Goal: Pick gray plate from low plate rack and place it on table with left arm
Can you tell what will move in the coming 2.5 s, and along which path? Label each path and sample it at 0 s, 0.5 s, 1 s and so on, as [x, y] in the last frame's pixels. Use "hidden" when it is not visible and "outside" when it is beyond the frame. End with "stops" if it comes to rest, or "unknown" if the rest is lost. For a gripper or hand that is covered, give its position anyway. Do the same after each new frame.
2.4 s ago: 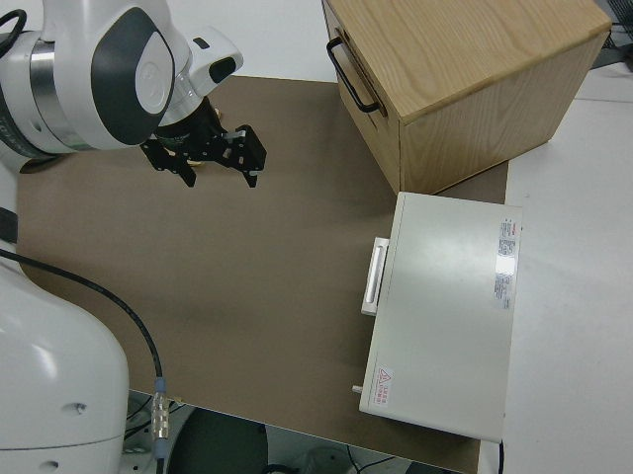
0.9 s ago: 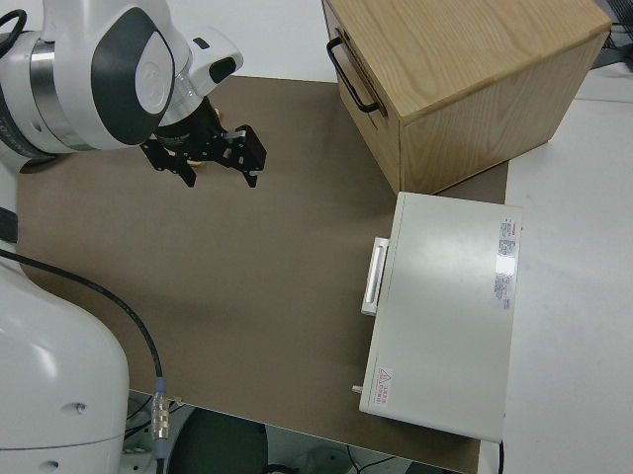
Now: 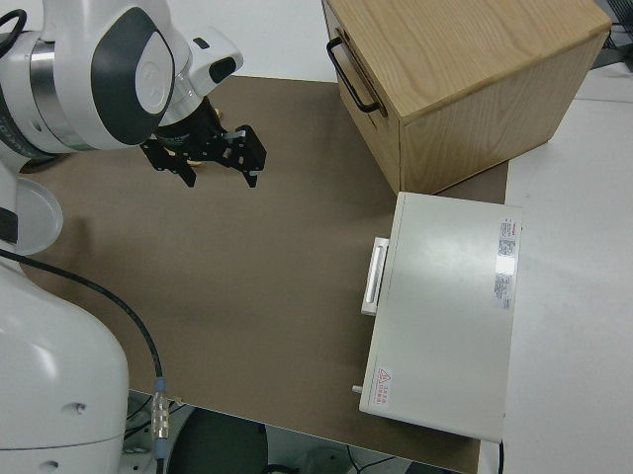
gray plate: [25, 216] [37, 230] [49, 235] [59, 235] stops

